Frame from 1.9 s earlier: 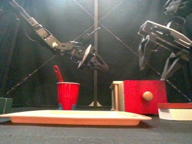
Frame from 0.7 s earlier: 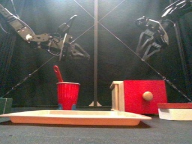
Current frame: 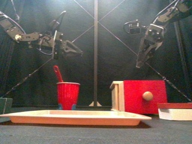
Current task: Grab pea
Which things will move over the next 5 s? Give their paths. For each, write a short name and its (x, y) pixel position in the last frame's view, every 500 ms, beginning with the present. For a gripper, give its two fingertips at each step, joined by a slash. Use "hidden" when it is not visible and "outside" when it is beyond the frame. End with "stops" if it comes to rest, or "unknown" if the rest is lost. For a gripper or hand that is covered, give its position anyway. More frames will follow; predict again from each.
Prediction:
red-fronted drawer with wooden knob: (142, 97) (142, 97) (142, 97) (142, 97) (141, 97) (138, 98) (137, 98) (136, 99) (135, 100) (134, 100) (133, 99)
wooden drawer box: (131, 96) (131, 96) (131, 96) (131, 96) (131, 96) (129, 97) (127, 97) (125, 97) (123, 97) stops
left gripper: (83, 53)/(82, 54) (81, 54)/(80, 56) (81, 56)/(80, 58) (81, 61)/(80, 62) (81, 63)/(79, 64) (80, 64)/(79, 65) (80, 64)/(79, 65) (80, 64)/(78, 66) stops
right gripper: (137, 64)/(138, 67) (134, 70)/(135, 71) (136, 77)/(141, 78) (138, 86)/(147, 86) (139, 91)/(149, 88) (138, 92)/(148, 89) (136, 93)/(145, 91) (134, 95)/(141, 94) (132, 97)/(137, 97) (129, 90)/(135, 88) (126, 80)/(134, 75)

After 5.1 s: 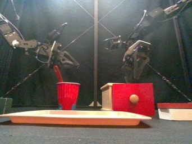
left gripper: (79, 65)/(78, 67) (79, 66)/(77, 67) (78, 66)/(77, 68) (78, 67)/(77, 68) (78, 67)/(77, 68) (78, 67)/(76, 69) (78, 67)/(76, 69) (77, 67)/(76, 69) (77, 68)/(75, 70) (76, 69)/(75, 71) (75, 70)/(74, 71)
right gripper: (128, 83)/(136, 79) (130, 93)/(140, 90) (131, 98)/(142, 96) (132, 100)/(140, 98) (132, 101)/(139, 100) (131, 98)/(136, 97) (129, 90)/(134, 88) (129, 90)/(135, 89) (130, 96)/(135, 95) (132, 102)/(134, 101) (132, 102)/(134, 102)

